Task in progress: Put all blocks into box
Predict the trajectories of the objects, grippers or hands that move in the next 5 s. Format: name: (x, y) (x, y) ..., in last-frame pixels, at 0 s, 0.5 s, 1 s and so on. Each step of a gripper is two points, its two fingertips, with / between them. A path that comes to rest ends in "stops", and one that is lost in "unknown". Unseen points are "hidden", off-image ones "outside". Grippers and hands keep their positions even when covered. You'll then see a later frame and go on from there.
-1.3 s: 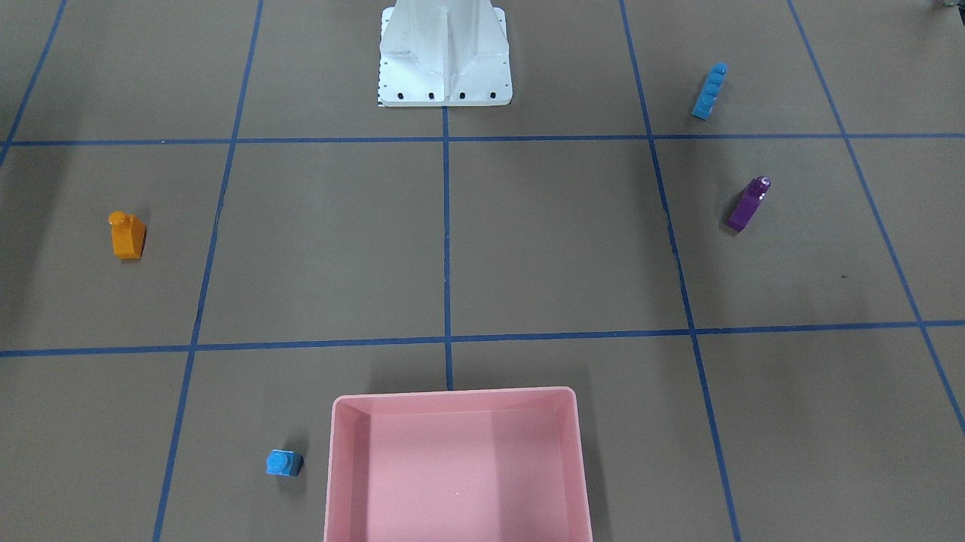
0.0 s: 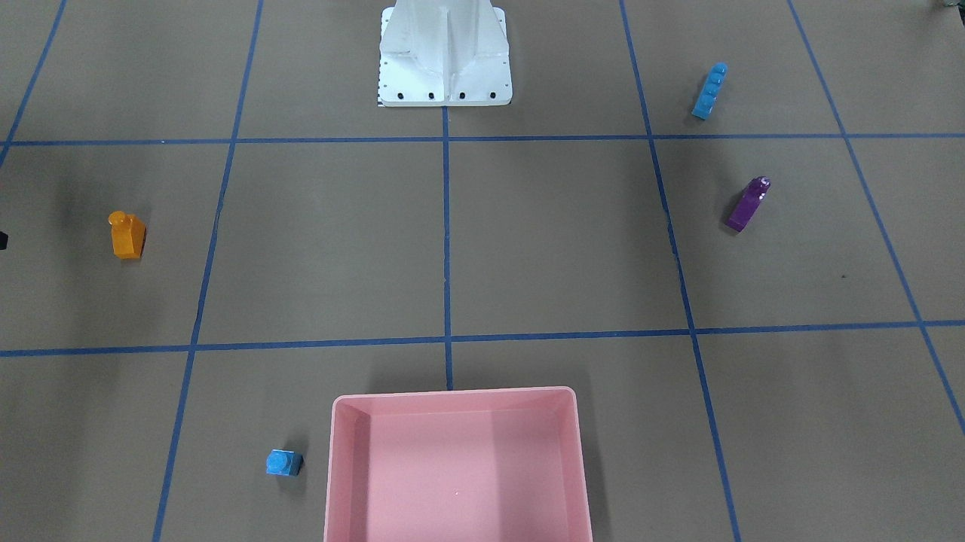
orange block: (127, 236) (127, 236) (127, 236) (127, 236) (121, 235) (97, 231) (73, 226) (84, 225) (97, 240) (124, 252) (157, 264)
robot's left gripper: outside outside outside outside outside outside/(956, 165) (928, 182)/(872, 162) (839, 184)/(789, 162) (803, 194)/(754, 174) (788, 202)/(742, 182) (777, 204)/(732, 184)
robot's right gripper: (9, 246)/outside (124, 250)/(67, 255) (151, 244)/(97, 247) (157, 234)/(104, 236) (148, 234)/(122, 235) (115, 230)/(96, 232) (91, 221)/(70, 224) (105, 219)/(81, 227) (116, 234)/(90, 243) (148, 242)/(120, 252) (179, 257)/(151, 268)

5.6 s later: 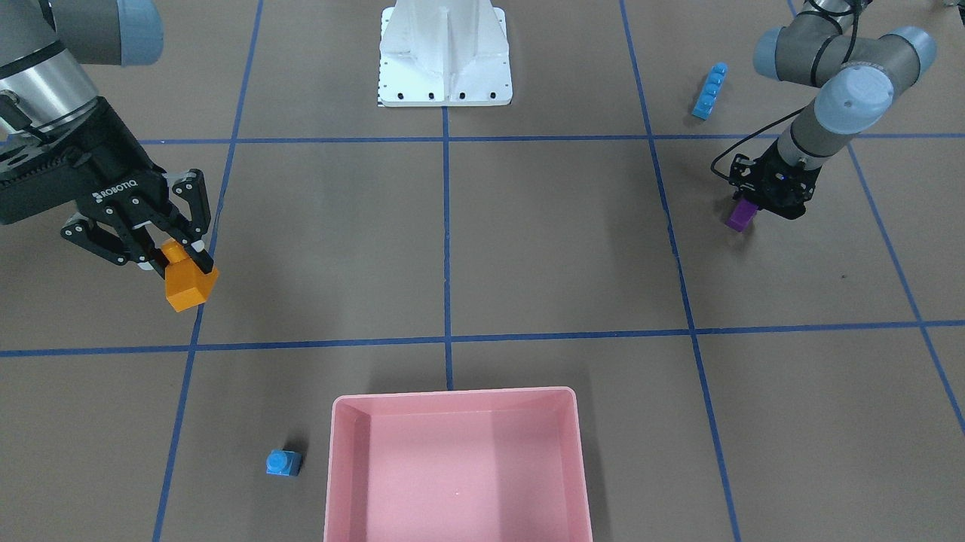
orange block: (188, 280) (242, 328) (308, 387) (380, 462) (406, 479) (432, 495) stops
purple block: (748, 203) (739, 191) (732, 181) (729, 178) (713, 186) (697, 193) (631, 252) (552, 325) (515, 430) (510, 479) (519, 490)
robot's left gripper: (762, 209)/(733, 196) (748, 195)/(731, 188) (737, 179)/(720, 171) (736, 177)/(719, 169) (738, 180)/(720, 171) (705, 189)/(684, 181) (647, 210)/(624, 206) (555, 307)/(531, 310) (489, 435)/(464, 443) (514, 472)/(491, 483) (515, 477)/(491, 487)
robot's right gripper: (211, 272)/(183, 283) (237, 301)/(208, 312) (330, 378)/(301, 388) (396, 452)/(368, 461) (422, 475)/(391, 484) (447, 455)/(372, 476) (351, 415)/(270, 438) (258, 406)/(177, 435) (244, 435)/(169, 465) (259, 439)/(190, 468) (292, 449)/(227, 478)

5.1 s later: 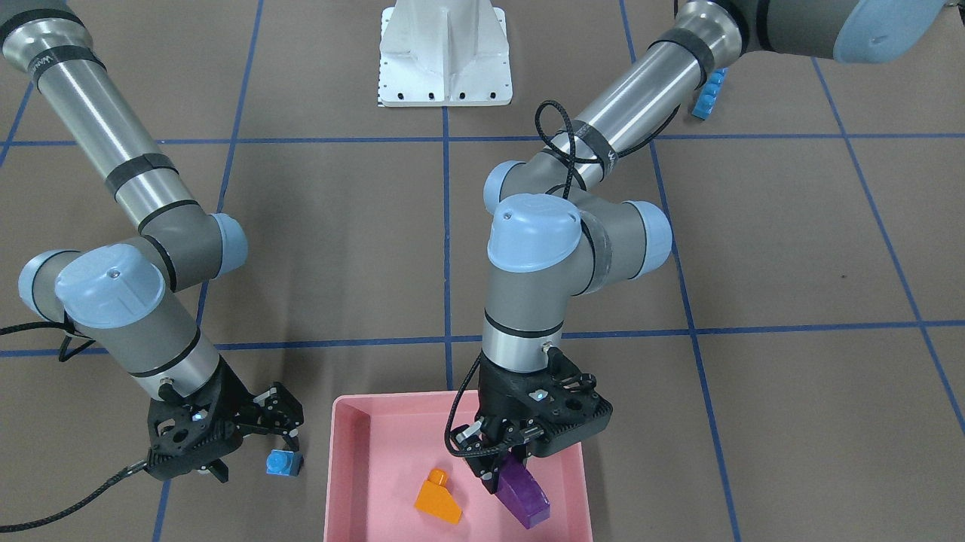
purple block: (520, 491) (473, 501) stops
small blue block: (284, 462) (284, 462) (284, 462) (282, 463) (281, 465) (270, 460) (255, 451) (259, 442) (295, 441) (329, 450) (362, 459)
robot's left gripper: (515, 477)/(491, 488) (528, 466)/(469, 489) (526, 463)/(460, 487) (521, 461)/(453, 485) (513, 451)/(443, 474) (538, 380)/(468, 396) (648, 270)/(587, 275) (709, 229)/(652, 232) (748, 183)/(692, 182) (748, 141)/(696, 139) (720, 121)/(670, 117)
robot's right gripper: (296, 451)/(230, 479) (302, 453)/(238, 479) (312, 456)/(250, 481) (315, 461)/(256, 483) (307, 466)/(269, 481) (304, 473)/(281, 482) (293, 465)/(268, 475) (275, 449)/(247, 460) (348, 440)/(322, 449) (399, 474)/(372, 483) (433, 474)/(386, 486)

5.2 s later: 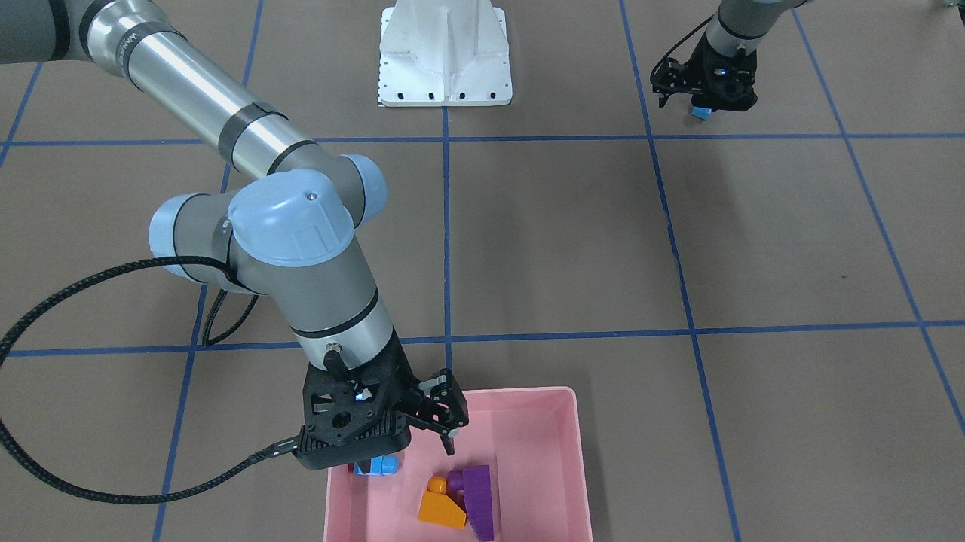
long blue block: (709, 90) (709, 90) (709, 90) (709, 90) (709, 90) (708, 90) (706, 89) (703, 88) (696, 77) (690, 82) (681, 91)
robot's left gripper: (709, 111)/(661, 106) (712, 89)/(666, 82) (733, 77)/(687, 67) (735, 78)/(691, 67) (731, 89)/(689, 77) (729, 92)/(688, 79) (726, 96)/(690, 84) (712, 91)/(696, 86) (702, 74)/(686, 68) (700, 74)/(684, 68) (683, 91)/(667, 84)
robot's right gripper: (448, 454)/(376, 470) (398, 393)/(318, 407) (330, 360)/(253, 375) (249, 354)/(170, 371) (185, 349)/(103, 369) (159, 344)/(77, 364) (110, 317)/(30, 338) (18, 288)/outside outside outside outside

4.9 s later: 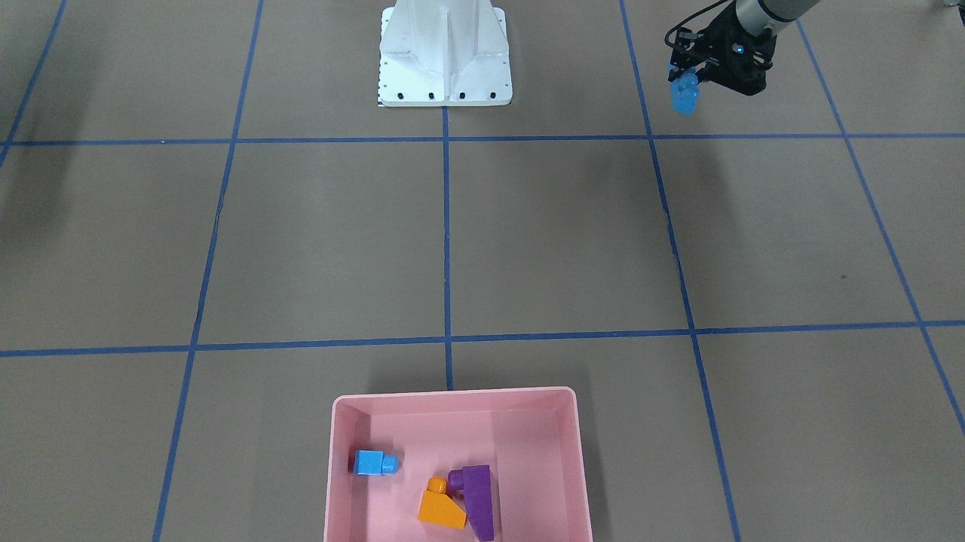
long blue block: (685, 87) (662, 106) (621, 119) (596, 126) (572, 133) (547, 144) (514, 197) (481, 249) (455, 314) (458, 432) (443, 462)
robot's left gripper: (686, 88)/(669, 82) (664, 109)/(648, 101) (620, 123)/(601, 114) (595, 130)/(576, 119) (579, 129)/(559, 117) (548, 148)/(527, 136) (524, 169)/(501, 157) (487, 213)/(463, 205) (450, 313)/(425, 310) (459, 429)/(438, 436) (481, 446)/(460, 456)

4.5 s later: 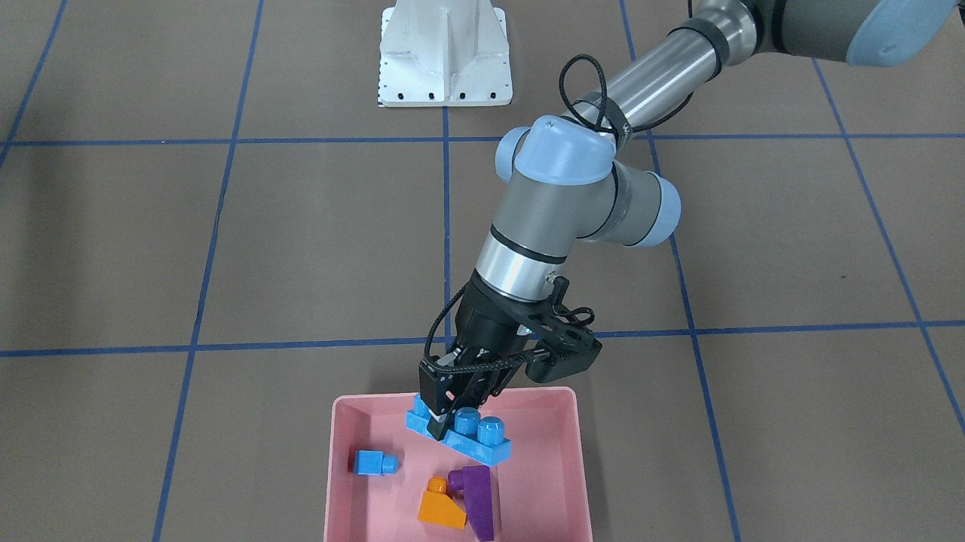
long blue block: (458, 431) (444, 461) (430, 483) (421, 483) (411, 483) stops
green block: hidden hidden hidden hidden hidden (330, 402) (396, 418) (459, 434) (463, 435) stops
robot's left gripper: (458, 427)/(436, 434) (480, 446)/(460, 456) (502, 430)/(452, 454) (573, 403)/(527, 436) (702, 357)/(657, 384) (783, 305)/(729, 325) (856, 273)/(795, 286) (873, 265)/(811, 276) (879, 256)/(817, 267) (900, 214)/(834, 218) (903, 183)/(838, 182)
robot's right gripper: outside outside outside (63, 334)/(26, 339) (230, 358)/(196, 365) (379, 409)/(350, 418) (461, 434)/(433, 439) (480, 436)/(446, 440) (500, 426)/(424, 435) (386, 380)/(299, 388) (100, 335)/(8, 353)

